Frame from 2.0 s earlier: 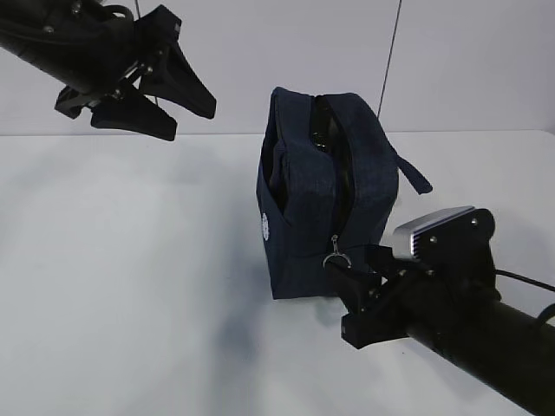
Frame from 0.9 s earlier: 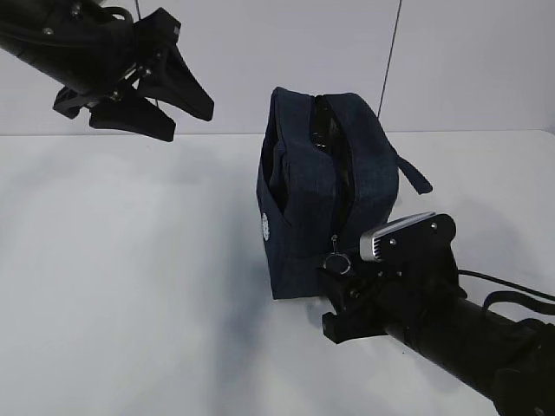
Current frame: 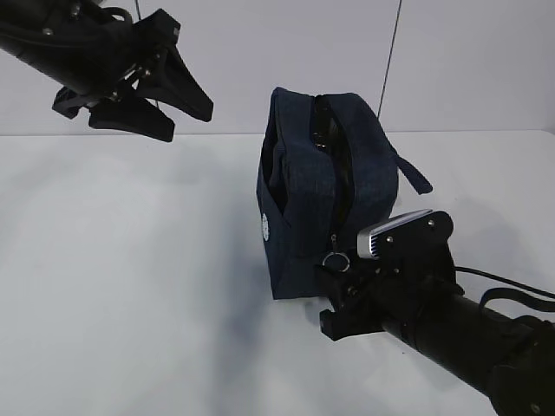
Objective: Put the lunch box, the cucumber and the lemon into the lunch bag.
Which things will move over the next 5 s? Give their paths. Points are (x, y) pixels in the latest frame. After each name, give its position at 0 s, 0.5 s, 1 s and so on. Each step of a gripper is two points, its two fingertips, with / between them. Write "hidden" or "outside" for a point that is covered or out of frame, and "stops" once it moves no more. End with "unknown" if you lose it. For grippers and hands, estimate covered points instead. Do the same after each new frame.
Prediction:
robot's right gripper: (321, 272)/(351, 259) (323, 271)/(348, 260) (318, 275)/(340, 263) (325, 277)/(346, 267) (326, 269)/(342, 261) (326, 267)/(332, 264) (325, 266)/(328, 265) (327, 265)/(330, 264) (330, 265)/(331, 265) (333, 274)/(333, 273) (341, 282)/(342, 282)

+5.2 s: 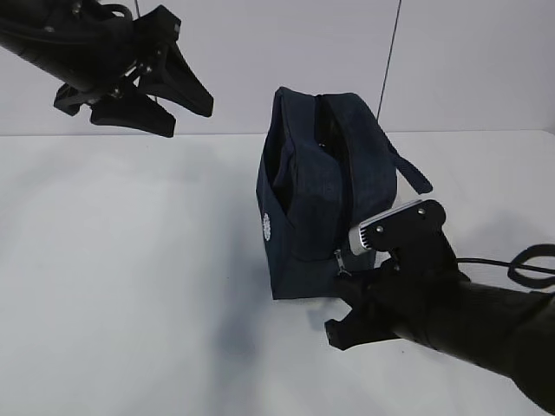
navy lunch bag: (325, 192) (325, 192) (324, 190) (316, 197) (305, 207) (302, 203) (298, 197) (294, 192) stops
robot's left gripper: (178, 126)/(209, 109) (178, 126)/(209, 109) (176, 127)/(207, 110) (175, 127)/(206, 112) (174, 126)/(203, 119) (142, 116)/(165, 105) (152, 100)/(166, 92) (159, 111)/(170, 108) (189, 121)/(196, 121) (212, 130)/(220, 136) (233, 142)/(239, 146)
robot's right gripper: (341, 284)/(342, 284) (333, 270)/(333, 270) (347, 218)/(347, 218) (316, 211)/(316, 210) (284, 173)/(285, 172) (291, 153)/(291, 153) (279, 146)/(279, 146) (268, 124)/(269, 124) (268, 119)/(268, 119) stops

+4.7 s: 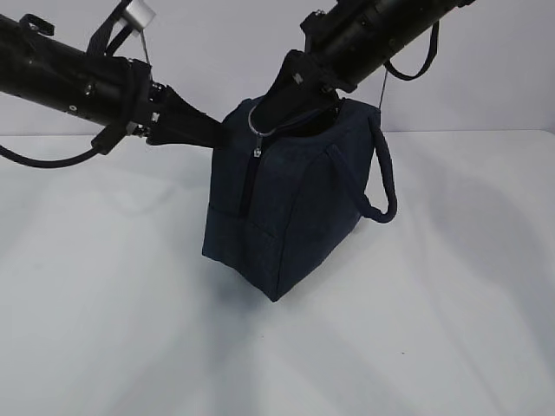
navy lunch bag: (292, 189) (294, 189) (294, 189) (295, 188) (295, 187) (298, 181) (301, 176) (299, 171) stops
robot's left gripper: (217, 134)/(224, 138) (238, 145)/(242, 147) (239, 145)/(241, 147) (240, 146)/(240, 146) (239, 144)/(239, 144) (239, 132)/(239, 132) (244, 135)/(244, 135) (245, 135)/(245, 135) (243, 136)/(244, 137) (241, 139)/(242, 139) (238, 148)/(239, 149)
robot's right gripper: (267, 119)/(268, 119) (267, 119)/(268, 119) (268, 119)/(268, 119) (268, 119)/(268, 119) (274, 115)/(274, 115) (274, 112)/(274, 112) (272, 109)/(273, 109) (271, 91)/(272, 90) (283, 90)/(284, 89) (283, 83)/(283, 83) (291, 76)/(292, 76)

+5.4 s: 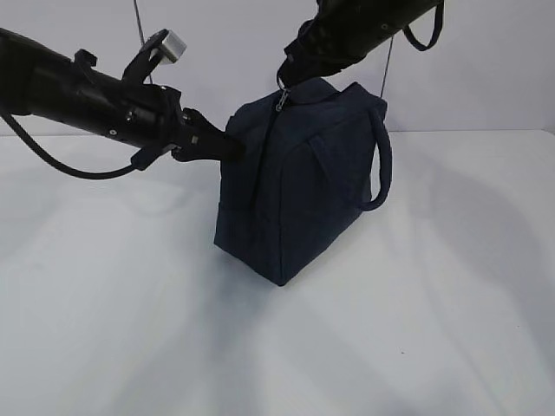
robot's left gripper: (236, 153)/(237, 153) (235, 149)/(236, 149) (236, 148)/(237, 148) (233, 157)/(235, 158) (216, 157)/(217, 158) (213, 152)/(214, 152) (222, 147)/(222, 147) (221, 149)/(221, 149) (214, 150)/(214, 150) (221, 148)/(221, 148) (231, 149)/(231, 149)
robot's right gripper: (296, 75)/(296, 75) (269, 84)/(269, 84) (275, 57)/(276, 57) (290, 70)/(291, 70) (296, 85)/(296, 85) (283, 75)/(283, 74) (282, 73)/(283, 73) (294, 80)/(294, 79) (300, 73)/(300, 73) (272, 65)/(273, 65) (284, 68)/(285, 68)

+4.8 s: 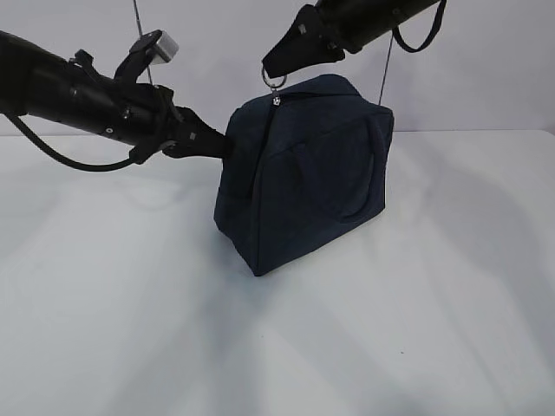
navy lunch bag: (300, 168) (296, 167) (292, 165) (286, 162) (284, 161) (284, 163) (284, 167) (281, 171) (278, 176) (279, 185) (281, 191)
robot's left gripper: (231, 148)/(231, 148) (222, 147)/(222, 147) (214, 133)/(214, 133) (210, 133)/(210, 133) (214, 142)/(214, 142) (212, 147)/(212, 147) (212, 153)/(212, 153) (206, 162)/(206, 162) (202, 175)/(202, 175) (219, 202)/(219, 202) (222, 210)/(222, 210)
robot's right gripper: (275, 69)/(275, 68) (296, 74)/(296, 74) (297, 67)/(297, 67) (286, 54)/(287, 54) (276, 43)/(276, 43) (292, 44)/(292, 44) (301, 55)/(301, 55) (319, 51)/(320, 51) (323, 62)/(324, 62) (322, 64)/(322, 64) (319, 81)/(320, 81)

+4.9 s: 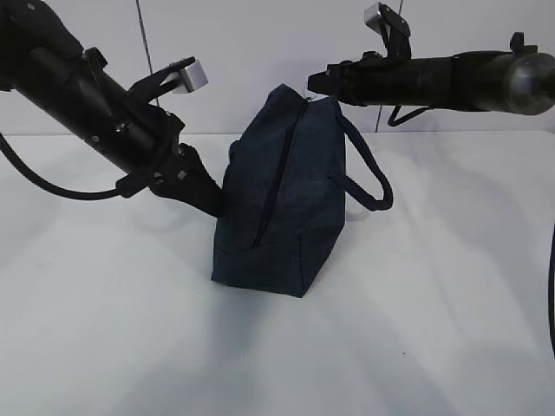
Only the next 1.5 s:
robot's left gripper: (222, 210)/(222, 210) (211, 185)/(216, 186) (202, 70)/(217, 66) (211, 48)/(227, 43)

